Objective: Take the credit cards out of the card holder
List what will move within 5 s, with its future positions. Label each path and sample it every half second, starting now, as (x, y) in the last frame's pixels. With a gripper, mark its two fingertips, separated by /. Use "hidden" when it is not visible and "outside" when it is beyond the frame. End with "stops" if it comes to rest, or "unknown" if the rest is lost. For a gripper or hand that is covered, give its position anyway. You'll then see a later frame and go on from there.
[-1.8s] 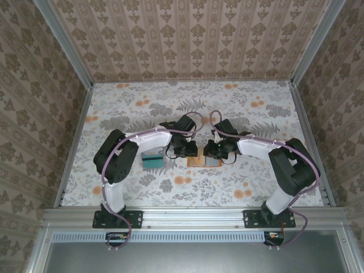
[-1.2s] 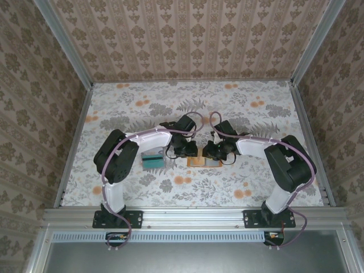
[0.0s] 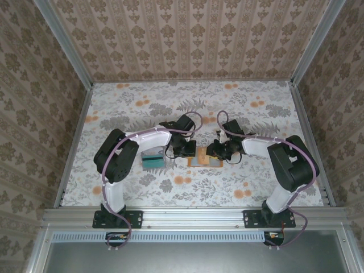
gold credit card: (204, 155) (202, 155) (212, 155) (207, 143) (198, 134) (171, 130) (154, 136) (154, 139) (153, 141) stops
robot's left gripper: (192, 156)/(192, 156) (192, 156)/(192, 156) (192, 156)/(192, 156) (188, 150)/(189, 149) (151, 131)/(169, 124) (118, 144)/(136, 134) (105, 156)/(123, 143) (103, 162)/(122, 148) (103, 162)/(122, 148) (110, 157)/(127, 145) (145, 148)/(160, 142)
robot's right gripper: (206, 154)/(210, 156) (208, 155)/(208, 155) (217, 155)/(217, 155) (219, 145)/(220, 145) (202, 132)/(202, 132) (172, 126)/(172, 126) (155, 134)/(155, 134) (156, 137)/(157, 137) (156, 141)/(158, 137) (159, 140)/(162, 135) (188, 133)/(193, 129)

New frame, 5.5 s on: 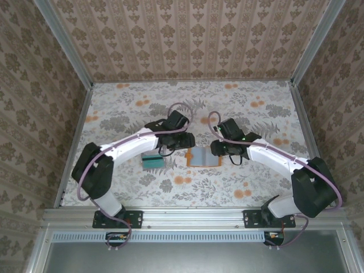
robot's left gripper: (181, 145)/(191, 144) (190, 152)/(196, 151) (196, 156)/(201, 156) (191, 158)/(196, 158) (187, 157)/(192, 157) (186, 156)/(191, 156) (185, 154)/(189, 153) (184, 155)/(190, 154) (190, 156)/(196, 156) (186, 156)/(191, 156) (182, 156)/(187, 155)
robot's right gripper: (213, 148)/(219, 147) (218, 158)/(223, 158) (220, 159)/(222, 160) (220, 160)/(222, 160) (220, 160)/(221, 160) (218, 160)/(220, 160) (208, 155)/(209, 155) (210, 159)/(211, 159) stops

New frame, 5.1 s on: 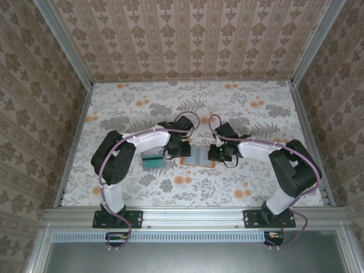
robot's left gripper: (181, 156)/(186, 155) (184, 157)/(189, 156) (184, 154)/(192, 153) (184, 154)/(192, 153) (185, 154)/(193, 154) (187, 156)/(196, 155) (192, 155)/(202, 154) (186, 154)/(195, 153) (182, 154)/(192, 152) (184, 155)/(193, 153) (187, 155)/(198, 154)

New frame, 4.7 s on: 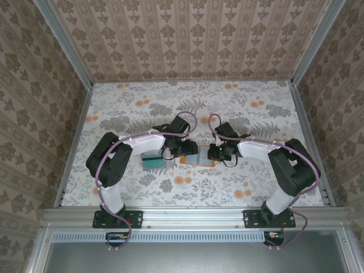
robot's left gripper: (186, 155)/(195, 153) (187, 155)/(199, 154) (193, 154)/(205, 153) (202, 150)/(213, 149) (193, 151)/(200, 151) (185, 153)/(191, 152) stops
robot's right gripper: (209, 157)/(210, 157) (209, 157)/(210, 157) (209, 157)/(210, 157) (222, 150)/(223, 150) (219, 152)/(222, 152) (207, 151)/(209, 151) (203, 151)/(206, 152) (205, 154)/(208, 155) (203, 153)/(207, 154) (199, 153)/(201, 154) (197, 155)/(200, 155)

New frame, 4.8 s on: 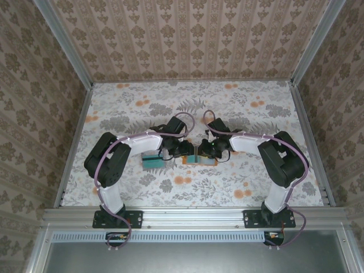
teal credit card with black stripe: (192, 154) (192, 154) (195, 154) (195, 154) (194, 153) (199, 152) (205, 150) (208, 148) (190, 131) (161, 144) (153, 153)
robot's left gripper: (186, 155)/(192, 154) (186, 155)/(192, 154) (186, 155)/(191, 154) (186, 155)/(191, 154) (185, 155)/(191, 154) (185, 155)/(191, 154) (185, 155)/(191, 154) (183, 150)/(190, 148) (149, 128)/(166, 121) (109, 141)/(127, 129) (102, 153)/(121, 140)
robot's right gripper: (198, 155)/(201, 156) (197, 155)/(198, 155) (202, 153)/(203, 154) (199, 153)/(202, 154) (197, 154)/(199, 155) (199, 153)/(200, 153) (209, 151)/(209, 151) (212, 146)/(212, 146) (195, 130)/(195, 130) (165, 141)/(165, 141) (154, 152)/(154, 151)

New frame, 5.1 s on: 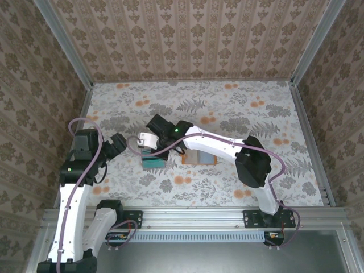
robot's left gripper: (102, 154)/(121, 141) (103, 155)/(121, 142) (103, 156)/(121, 143) (114, 149)/(129, 139) (153, 147)/(167, 142) (180, 150)/(191, 148) (185, 153)/(195, 152) (189, 153)/(199, 152) (186, 155)/(195, 154) stops
robot's right gripper: (154, 152)/(154, 152) (155, 155)/(155, 154) (155, 156)/(156, 151) (169, 148)/(172, 144) (198, 144)/(203, 142) (214, 153)/(216, 153) stops

